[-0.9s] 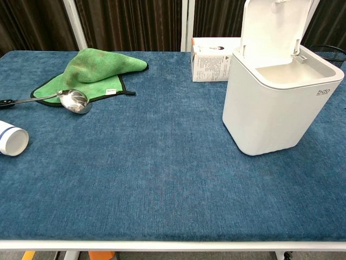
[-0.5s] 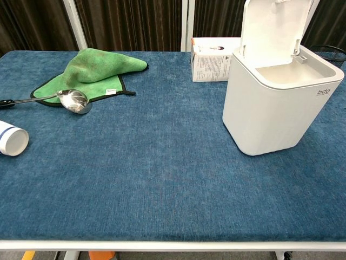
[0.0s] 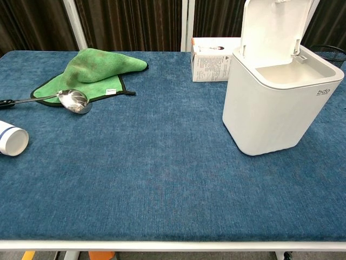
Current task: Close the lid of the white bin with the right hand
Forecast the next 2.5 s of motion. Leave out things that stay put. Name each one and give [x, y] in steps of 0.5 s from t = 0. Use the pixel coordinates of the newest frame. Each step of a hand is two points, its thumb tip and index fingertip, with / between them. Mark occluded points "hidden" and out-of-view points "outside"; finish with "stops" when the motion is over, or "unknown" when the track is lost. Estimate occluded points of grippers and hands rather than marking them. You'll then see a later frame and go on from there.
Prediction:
white bin lid: [273, 30] [273, 30] [273, 30] [276, 30] [286, 49] [285, 63]
right black robot hand: outside outside [278, 16]/[270, 4] [293, 3]/[271, 12] [330, 40]/[287, 43] [345, 80]/[299, 72]

